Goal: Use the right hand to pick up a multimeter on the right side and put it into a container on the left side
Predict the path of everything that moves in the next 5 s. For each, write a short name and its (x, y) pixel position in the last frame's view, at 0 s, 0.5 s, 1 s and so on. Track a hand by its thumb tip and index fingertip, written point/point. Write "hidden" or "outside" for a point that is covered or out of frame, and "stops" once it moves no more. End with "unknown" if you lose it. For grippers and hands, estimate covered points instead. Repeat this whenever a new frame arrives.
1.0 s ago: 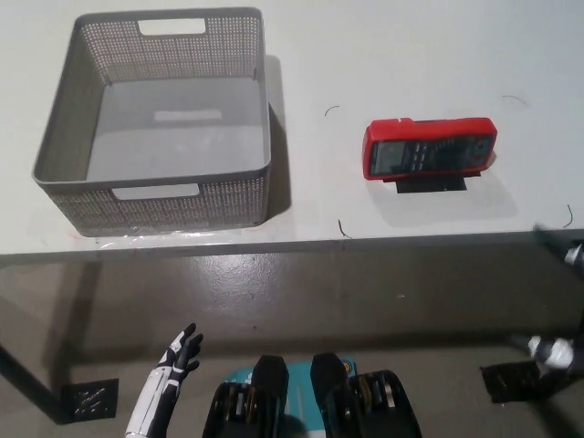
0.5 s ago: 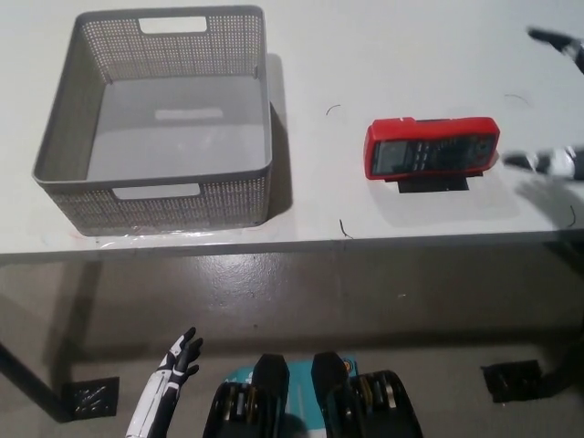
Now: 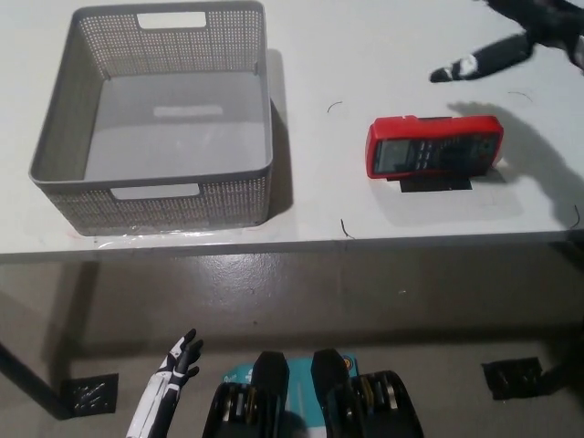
red multimeter: (433, 148) (433, 148) (433, 148) (433, 148) (446, 150) (443, 135) (467, 116) (451, 95) (367, 25) (234, 19) (191, 69)
left hand: (198, 369)/(194, 329) (201, 369)/(196, 329) (203, 367)/(199, 329) (206, 361)/(202, 323) (218, 360)/(216, 323) (223, 354)/(221, 318) (222, 353)/(220, 315) (222, 359)/(220, 321) (222, 366)/(220, 329) (237, 376)/(238, 339) (258, 371)/(263, 334)
right hand: (431, 78)/(473, 0) (400, 92)/(419, 32) (391, 132)/(404, 75) (412, 175)/(421, 109) (434, 169)/(444, 123) (433, 151)/(447, 111) (456, 125)/(479, 96) (445, 91)/(471, 91) (363, 15)/(387, 15) (228, 4)/(255, 10) (185, 70)/(214, 54)

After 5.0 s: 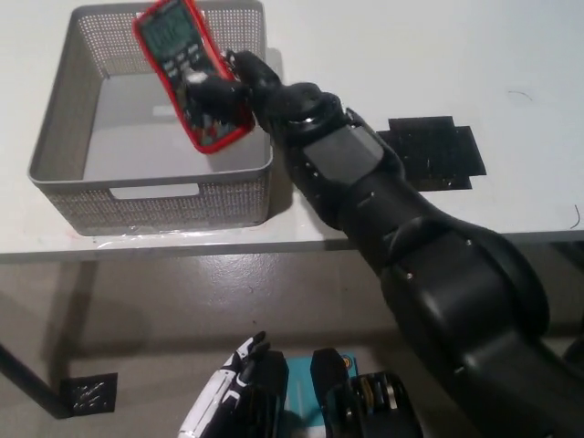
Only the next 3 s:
red multimeter: (193, 74) (177, 122) stops
left hand: (259, 370)/(265, 333) (271, 363)/(277, 325) (274, 360)/(280, 324) (269, 370)/(274, 334) (260, 370)/(263, 333) (242, 362)/(244, 324) (230, 358)/(229, 321)
right hand: (187, 78)/(215, 58) (196, 69)/(235, 33) (281, 9)/(301, 5) (427, 110)/(418, 77) (505, 260)/(485, 223) (470, 363)/(447, 335) (423, 413)/(419, 394)

